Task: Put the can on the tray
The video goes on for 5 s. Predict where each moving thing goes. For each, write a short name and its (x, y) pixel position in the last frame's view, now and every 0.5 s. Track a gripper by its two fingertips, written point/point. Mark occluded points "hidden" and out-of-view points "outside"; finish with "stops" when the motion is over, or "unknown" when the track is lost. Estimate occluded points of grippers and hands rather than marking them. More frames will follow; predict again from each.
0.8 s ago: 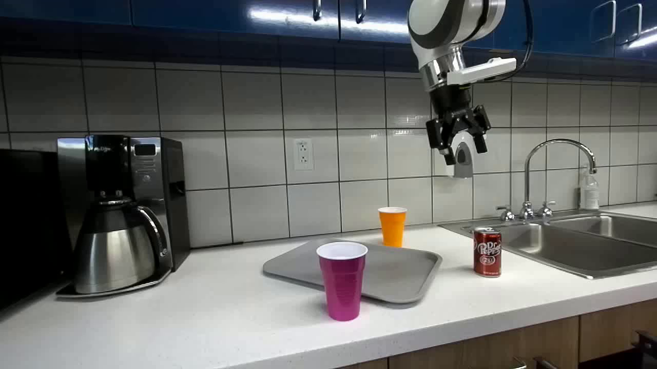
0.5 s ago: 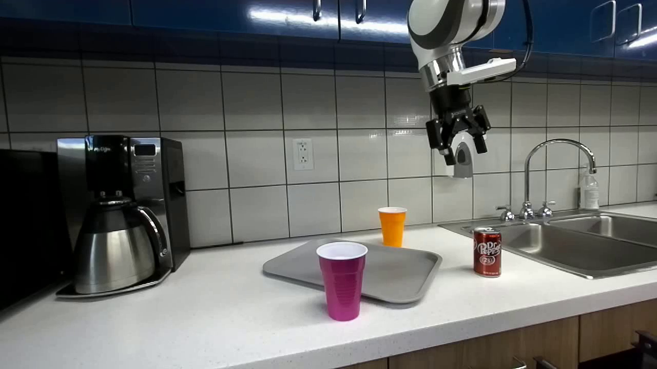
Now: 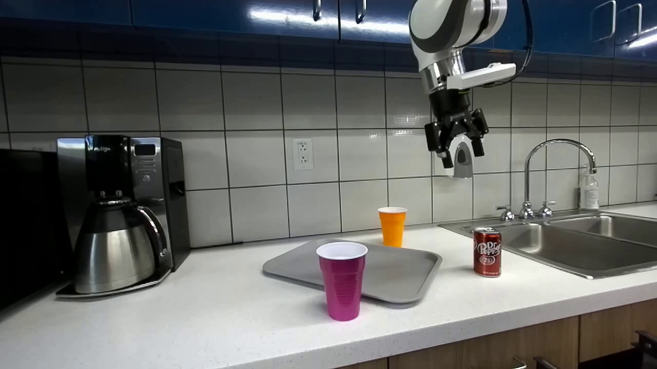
red Dr Pepper can: (487, 252) (487, 252) (487, 252) (487, 252) (487, 252) (487, 252) (487, 252) (487, 252) (482, 248) (470, 239) (459, 229)
gripper: (478, 156)/(451, 167) (475, 171)/(449, 181) (485, 181)/(457, 190) (491, 194)/(463, 203) (496, 210)/(467, 218) (502, 222)/(472, 230) (504, 233)/(474, 242) (505, 246)/(475, 255) (502, 251)/(478, 258) (497, 249)/(476, 255) (475, 232)/(454, 236)

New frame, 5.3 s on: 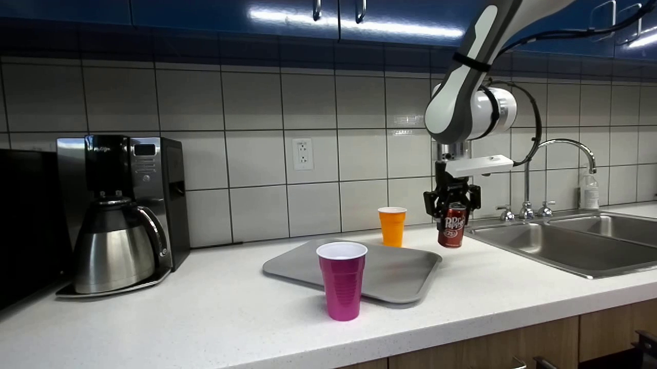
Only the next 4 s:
red Dr Pepper can: (453, 224) (429, 222) (404, 220) (399, 230) (394, 239) (390, 246) stops
gripper: (463, 226)/(443, 231) (435, 217)/(416, 222) (414, 221)/(395, 226) (403, 233)/(385, 239) (401, 243)/(384, 249) (401, 238)/(377, 246) (396, 225)/(372, 233) (397, 207)/(372, 213) (412, 202)/(387, 207)

